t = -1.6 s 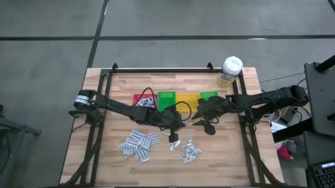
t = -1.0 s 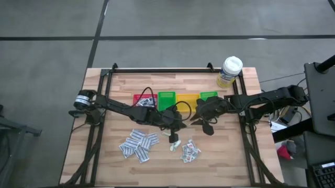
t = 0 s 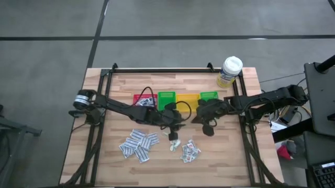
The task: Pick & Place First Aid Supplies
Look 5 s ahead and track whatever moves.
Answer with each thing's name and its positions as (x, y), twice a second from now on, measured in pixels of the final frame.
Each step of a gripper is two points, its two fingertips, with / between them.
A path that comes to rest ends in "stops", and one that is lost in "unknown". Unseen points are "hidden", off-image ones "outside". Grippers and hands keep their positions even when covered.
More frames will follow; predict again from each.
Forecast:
small white-green bandage packet: (188, 123) hidden hidden hidden hidden (210, 111) stops
robot's left gripper: (185, 120)/(185, 124) (172, 119)/(174, 124) (169, 123)/(170, 128) (169, 124)/(170, 129) (169, 124)/(171, 129) (169, 124)/(170, 129) (168, 126)/(168, 131) (164, 126)/(165, 130) (162, 131)/(164, 134) stops
robot's right gripper: (191, 123)/(191, 123) (208, 104)/(208, 104) (212, 100)/(212, 100) (211, 104)/(211, 104) (210, 105)/(210, 105) (213, 101)/(214, 98) (214, 106)/(215, 104) (209, 114)/(210, 112) (208, 116)/(208, 114) stops

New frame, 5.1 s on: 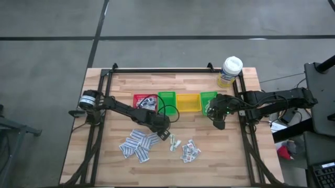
robot's left gripper: (161, 130)/(164, 133) (161, 128)/(164, 131) (161, 125)/(163, 128) (162, 121)/(164, 124) (161, 122)/(163, 125) (160, 123)/(162, 125) (162, 124)/(162, 124) (163, 125)/(163, 125) (164, 124)/(164, 124) (170, 120)/(170, 120) (171, 121)/(171, 121)
robot's right gripper: (207, 116)/(208, 114) (207, 117)/(207, 114) (207, 116)/(207, 114) (207, 117)/(207, 114) (206, 117)/(207, 114) (206, 116)/(206, 114) (206, 117)/(206, 114) (206, 116)/(206, 114) (206, 117)/(206, 114) (197, 123)/(197, 119) (186, 130)/(185, 125)

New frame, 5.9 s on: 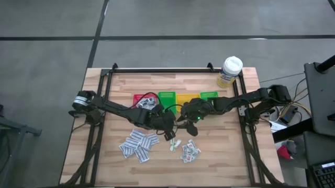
robot's left gripper: (173, 121)/(173, 121) (174, 120)/(174, 120) (176, 120)/(176, 120) (176, 120)/(176, 120) (173, 115)/(174, 120) (160, 111)/(163, 116) (152, 111)/(154, 116) (150, 112)/(152, 117) (150, 113)/(152, 118) (151, 117)/(152, 122) (161, 126)/(162, 131)
robot's right gripper: (177, 128)/(177, 122) (177, 128)/(177, 122) (177, 126)/(177, 122) (178, 124)/(178, 124) (179, 123)/(179, 123) (200, 104)/(200, 104) (209, 99)/(209, 99) (208, 104)/(208, 103) (210, 104)/(212, 101) (205, 116)/(205, 113) (205, 127)/(205, 125)

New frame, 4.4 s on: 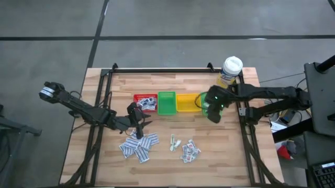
small white-green bandage packet: (172, 139) (172, 139) (172, 139) hidden hidden hidden hidden hidden hidden (192, 113) (192, 112)
robot's left gripper: (151, 116)/(152, 121) (158, 124)/(159, 129) (169, 131)/(169, 136) (173, 132)/(173, 137) (173, 132)/(173, 137) (173, 134)/(173, 138) (173, 135)/(173, 135) (177, 129)/(177, 129) (183, 112)/(183, 112) (188, 109)/(188, 109) (189, 108)/(189, 108)
robot's right gripper: (207, 112)/(207, 110) (205, 127)/(204, 125) (209, 126)/(208, 124) (211, 126)/(210, 123) (211, 126)/(210, 123) (211, 126)/(210, 123) (211, 126)/(210, 124) (210, 126)/(209, 124) (206, 126)/(205, 123) (201, 119)/(200, 114) (197, 113)/(197, 108)

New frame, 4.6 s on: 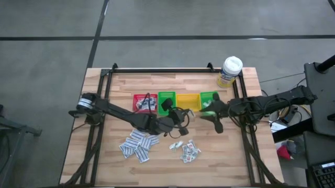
robot's left gripper: (188, 109)/(188, 109) (189, 108)/(189, 108) (188, 108)/(188, 108) (189, 109)/(189, 109) (188, 110)/(188, 110) (188, 110)/(188, 110) (185, 106)/(188, 109) (164, 100)/(169, 105) (155, 103)/(159, 108) (145, 104)/(150, 109) (147, 110)/(150, 115)
robot's right gripper: (200, 117)/(199, 112) (196, 112)/(197, 107) (195, 111)/(196, 106) (190, 112)/(191, 107) (191, 111)/(191, 109) (191, 110)/(191, 110) (192, 110)/(192, 110) (203, 102)/(203, 102) (208, 100)/(208, 100) (210, 103)/(210, 103) (212, 106)/(212, 106)

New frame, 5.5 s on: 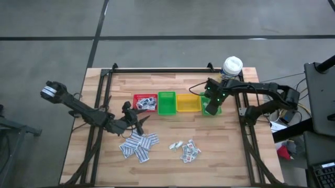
robot's right gripper: (210, 108)/(210, 108) (210, 106)/(210, 106) (210, 107)/(210, 106) (214, 105)/(216, 102) (214, 112)/(215, 110) (200, 133)/(199, 130) (190, 140)/(189, 138) (184, 143)/(183, 140) stops

